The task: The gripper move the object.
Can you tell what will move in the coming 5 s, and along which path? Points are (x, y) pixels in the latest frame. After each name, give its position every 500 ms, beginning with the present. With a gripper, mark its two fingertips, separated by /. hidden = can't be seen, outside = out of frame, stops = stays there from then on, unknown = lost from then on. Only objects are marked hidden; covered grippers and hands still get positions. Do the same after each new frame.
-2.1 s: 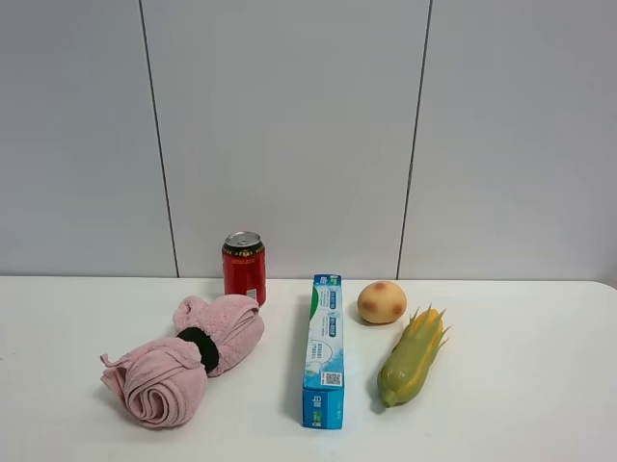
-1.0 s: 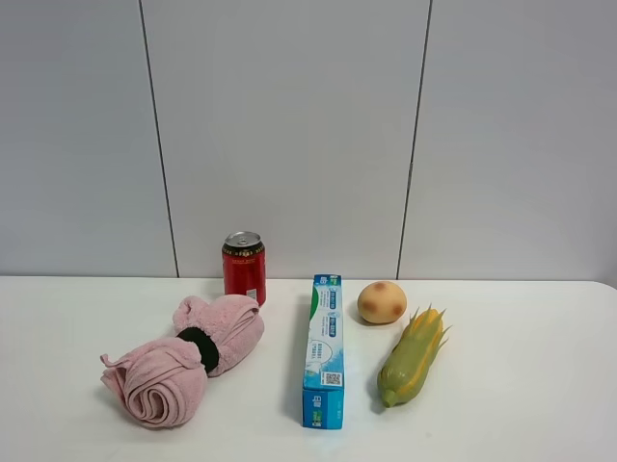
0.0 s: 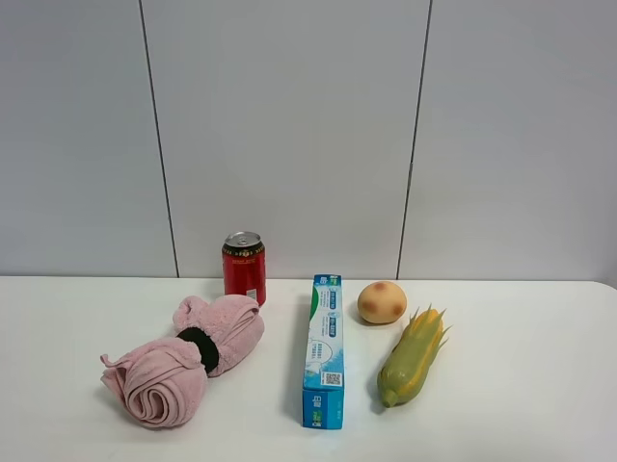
black robot gripper: outside (577, 104)/(611, 96) (439, 147)/(489, 137) (301, 190)/(367, 178) (240, 235)/(309, 219) (221, 255)/(284, 239) (214, 274)/(272, 257) (212, 288)/(267, 269) (212, 285)/(265, 264) (214, 284)/(264, 262) (216, 288)/(261, 269)

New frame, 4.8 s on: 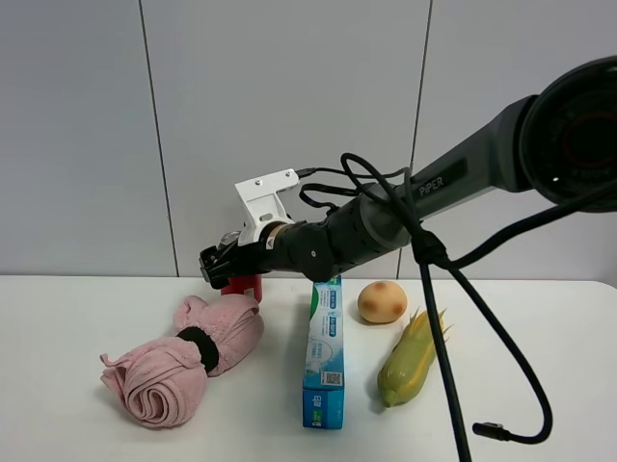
red drink can: (241, 269) (241, 269) (239, 269) (245, 236) (266, 127) (334, 38) (370, 108) (458, 202) (519, 273) (521, 312) (521, 345)
black robot gripper: (214, 287)/(263, 267) (218, 290)/(258, 271) (221, 285)/(255, 269) (227, 237)/(262, 225) (238, 116)/(283, 103) outside (334, 110)/(402, 86) (418, 186)/(479, 168) (481, 259)/(533, 246) (487, 308)/(532, 292) (490, 350)/(529, 330)

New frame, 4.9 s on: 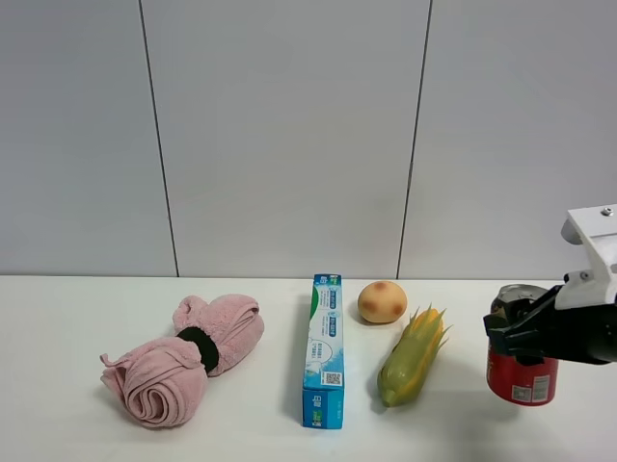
red drink can: (523, 346) (510, 345) (497, 344) (484, 343) (485, 346) (485, 348) stops
black robot gripper: (492, 349)/(531, 330) (481, 352)/(519, 331) (470, 355)/(507, 333) (459, 358)/(495, 334) (459, 361)/(496, 337) (458, 362)/(496, 337) (457, 336)/(494, 314) (472, 232)/(501, 223) (497, 123)/(523, 127) outside outside

